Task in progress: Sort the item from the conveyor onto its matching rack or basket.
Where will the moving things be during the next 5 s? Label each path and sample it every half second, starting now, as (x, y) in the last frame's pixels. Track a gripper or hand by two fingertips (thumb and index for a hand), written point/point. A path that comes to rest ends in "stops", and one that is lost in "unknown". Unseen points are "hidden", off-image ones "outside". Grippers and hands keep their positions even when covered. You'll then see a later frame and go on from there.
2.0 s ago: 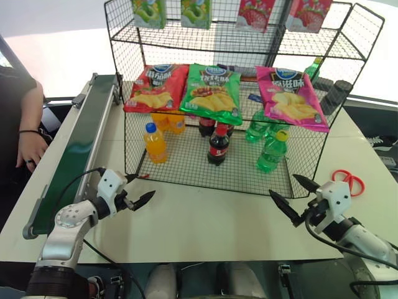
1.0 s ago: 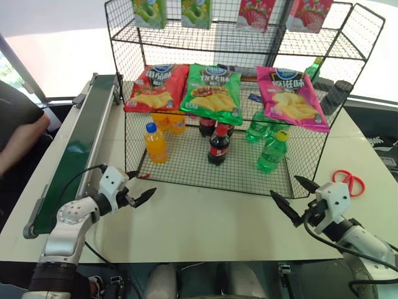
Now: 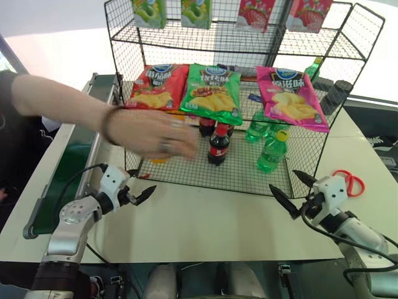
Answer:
green soda bottle with yellow cap: (272, 153) (262, 154) (249, 157) (228, 158) (221, 166) (223, 177) (109, 121) (19, 36) (83, 57) (93, 67) (87, 76)
green chip bag: (213, 93) (206, 89) (198, 84) (191, 78) (195, 83) (201, 89) (204, 98) stops
left gripper: (140, 169)/(157, 185) (142, 169)/(159, 185) (144, 169)/(161, 185) (146, 169)/(163, 184) (145, 168)/(163, 184) (145, 168)/(162, 184) (145, 168)/(163, 183) (139, 168)/(157, 183) (106, 153)/(129, 164) (77, 162)/(104, 163) (59, 153)/(91, 152)
right gripper: (269, 184)/(292, 170) (267, 184)/(291, 170) (266, 184)/(290, 170) (265, 183)/(289, 169) (264, 182)/(288, 168) (262, 182)/(287, 168) (262, 182)/(287, 168) (261, 183)/(285, 169) (255, 177)/(277, 161) (232, 183)/(249, 163) (197, 210)/(210, 181)
human hand: (183, 148)/(198, 142) (220, 148)/(235, 143) (223, 148)/(238, 142) (216, 147)/(231, 140) (216, 154)/(231, 152) (218, 166)/(233, 164) (62, 72)/(90, 69) (3, 12)/(22, 16) (67, 41)/(78, 40) (67, 42)/(86, 35) outside

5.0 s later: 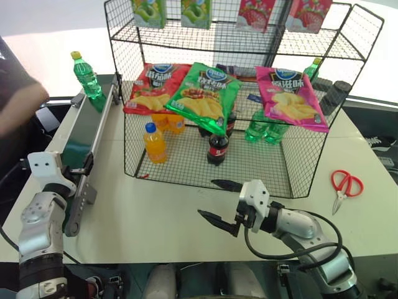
green soda bottle with yellow cap: (87, 76) (83, 86) (76, 98) (70, 111) (62, 126) (53, 141) (49, 143) (82, 125) (180, 170) (196, 172) (208, 173)
left gripper: (59, 153)/(91, 152) (55, 156)/(86, 154) (53, 154)/(85, 152) (50, 153)/(84, 151) (48, 153)/(81, 151) (44, 152)/(74, 150) (46, 145)/(75, 143) (86, 129)/(111, 132) (182, 171)/(194, 189) (198, 171)/(206, 194) (210, 168)/(217, 198)
right gripper: (197, 210)/(210, 181) (197, 208)/(210, 180) (192, 209)/(206, 180) (191, 208)/(204, 178) (190, 209)/(203, 178) (189, 210)/(202, 178) (189, 209)/(202, 178) (192, 201)/(205, 170) (191, 188)/(204, 160) (194, 187)/(207, 162) (196, 183)/(208, 163)

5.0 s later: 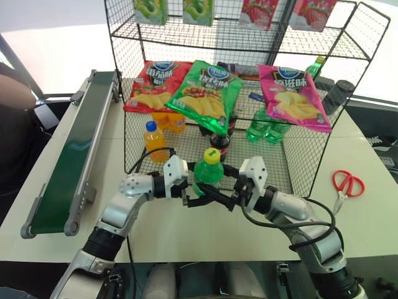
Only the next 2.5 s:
green soda bottle with yellow cap: (208, 173) (264, 156) (275, 156) stops
left gripper: (210, 168)/(217, 198) (187, 167)/(199, 191) (193, 164)/(206, 189) (185, 163)/(199, 186) (178, 161)/(191, 183) (167, 159)/(181, 179)
right gripper: (196, 183)/(208, 163) (251, 158)/(272, 153) (266, 153)/(288, 153) (266, 161)/(290, 157) (266, 169)/(293, 161) (264, 177)/(292, 166)

